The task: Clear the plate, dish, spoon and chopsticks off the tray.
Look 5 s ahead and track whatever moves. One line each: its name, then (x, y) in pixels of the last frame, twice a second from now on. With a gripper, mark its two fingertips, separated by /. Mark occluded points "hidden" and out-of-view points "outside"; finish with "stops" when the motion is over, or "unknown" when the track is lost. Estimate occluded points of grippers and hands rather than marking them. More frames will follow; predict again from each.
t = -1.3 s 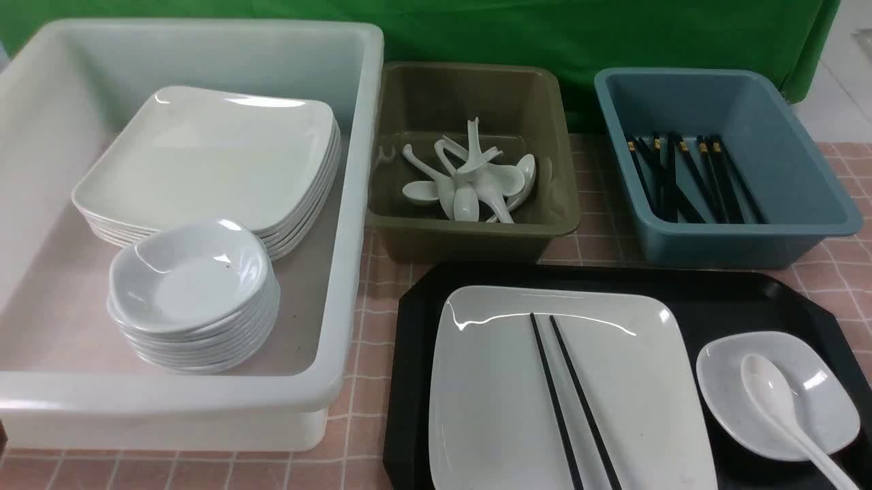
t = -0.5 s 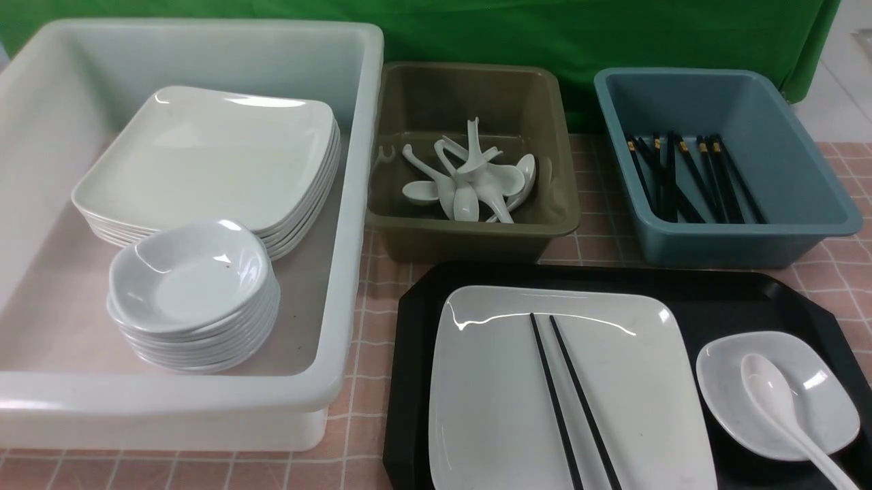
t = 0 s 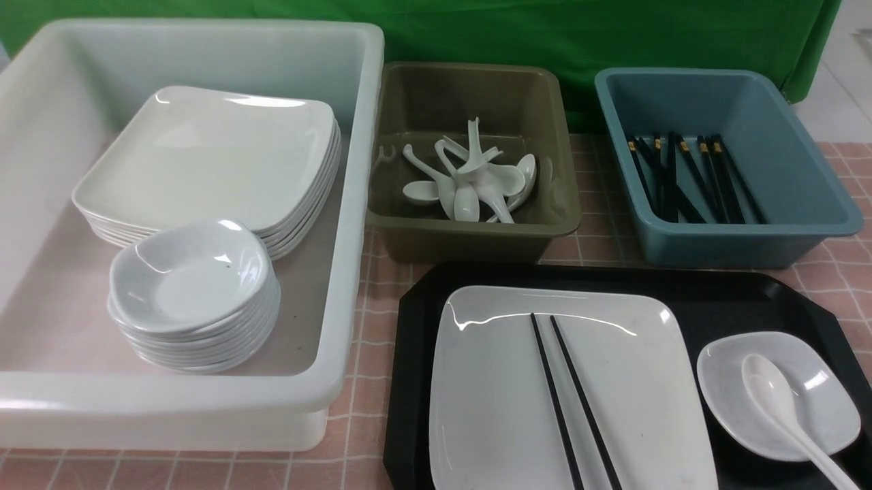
white ceramic spoon: (790, 415) (790, 415) (790, 415) (790, 415) (791, 416) (765, 368) (654, 170) hidden hidden hidden hidden
robot's left gripper: outside (91, 185)/(96, 184) (408, 307)/(408, 308) (631, 346)/(632, 347) (648, 318)/(649, 319) (635, 294)/(636, 295) (376, 71)/(377, 72) (367, 125)/(368, 125) (461, 247)/(462, 248) (558, 389)/(582, 399) (570, 459)/(662, 481)
robot's right gripper: outside outside outside (796, 352)/(826, 349) (744, 372)/(798, 363) (755, 361)/(782, 357) (581, 62)/(605, 64) (488, 52)/(526, 57) outside (822, 126)/(855, 114) outside

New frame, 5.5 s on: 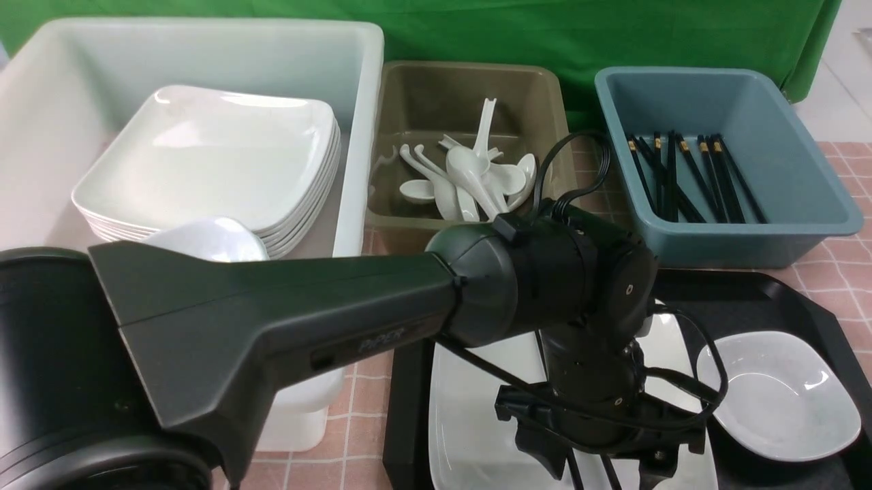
black chopstick: (556, 404) (556, 404) (556, 404) hidden (661, 368) (680, 284) (698, 200) (698, 169) (686, 173) (673, 177) (670, 178)
black chopstick: (586, 406) (586, 406) (586, 406) hidden (672, 369) (688, 284) (705, 200) (710, 169) (708, 173) stops
robot's left gripper: (568, 469)/(642, 483) (570, 481)/outside outside (596, 488)/outside (675, 304)/(688, 308) (745, 256)/(757, 252) (772, 200)/(780, 190) (745, 186)/(751, 173) (713, 157)/(729, 103) (652, 11)/(653, 10) outside
robot's right gripper: outside outside outside outside outside outside outside outside outside outside (817, 269)/(845, 248)

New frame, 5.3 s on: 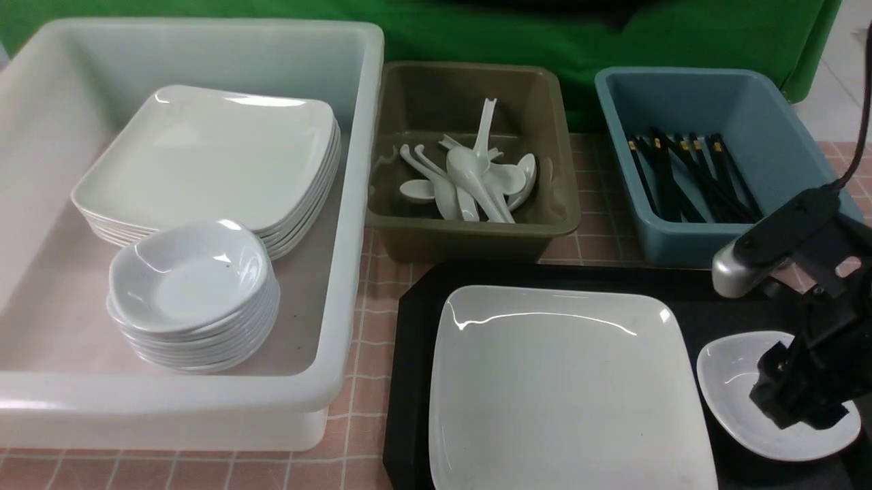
small white dish: (778, 395) (778, 395) (779, 392) (738, 350) (511, 185) (373, 150) (294, 201) (215, 252) (184, 272) stops
robot's left gripper: (602, 34)/(602, 34) (591, 265)/(592, 266) (583, 278)/(584, 279) (551, 251)/(552, 252) (304, 73)/(305, 73) outside outside (124, 89)/(126, 90) (362, 301)/(364, 302) (429, 372)/(430, 373) (411, 360)/(412, 361)
robot's right gripper: (733, 319)/(778, 281) (688, 399)/(728, 358) (696, 387)/(718, 363) (727, 320)/(733, 314) (626, 86)/(634, 82) (183, 103)/(191, 96) (151, 172)/(184, 140) (424, 23)/(427, 21) (713, 323)/(737, 323) (675, 420)/(728, 432) (684, 421)/(705, 427)

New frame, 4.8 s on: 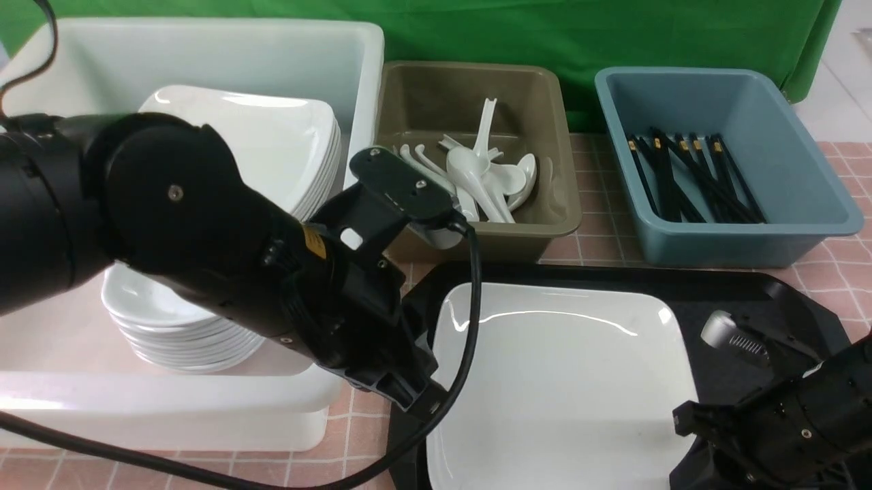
white square plate: (565, 393) (572, 357) (578, 157) (313, 62) (219, 52) (233, 102) (200, 151) stops
robot's left gripper: (424, 364)/(425, 365) (371, 291)/(372, 292) (186, 148)/(188, 149) (36, 80)/(38, 80) (37, 83)/(39, 83) (37, 83)/(39, 82) (36, 78)/(37, 78) (167, 83)/(169, 83) (248, 99)/(250, 100) (111, 332)/(113, 333) (51, 316)/(53, 317)
robot's right gripper: (682, 429)/(705, 435) (716, 331)/(723, 332) (751, 115)/(758, 118) outside (349, 51)/(354, 56) (343, 63)/(359, 80) (345, 56)/(363, 73) outside outside outside outside

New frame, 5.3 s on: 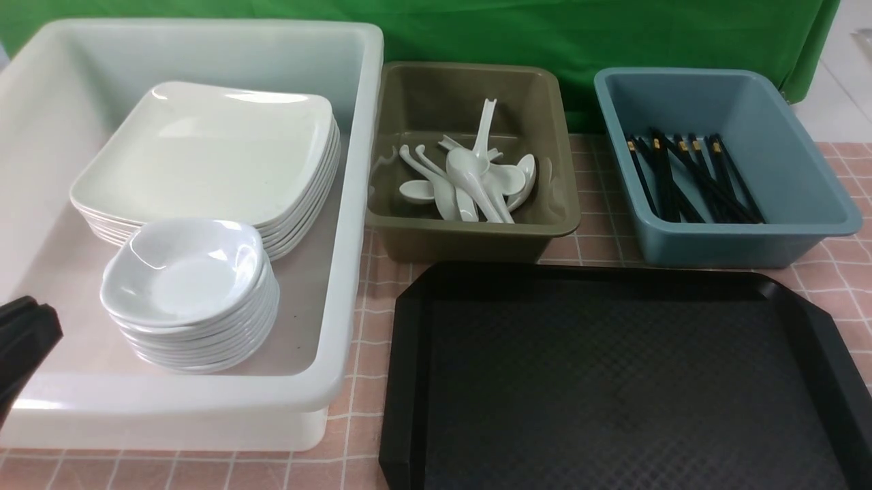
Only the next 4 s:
robot's left gripper: (38, 315)/(41, 316) outside (2, 434)/(5, 434) stops

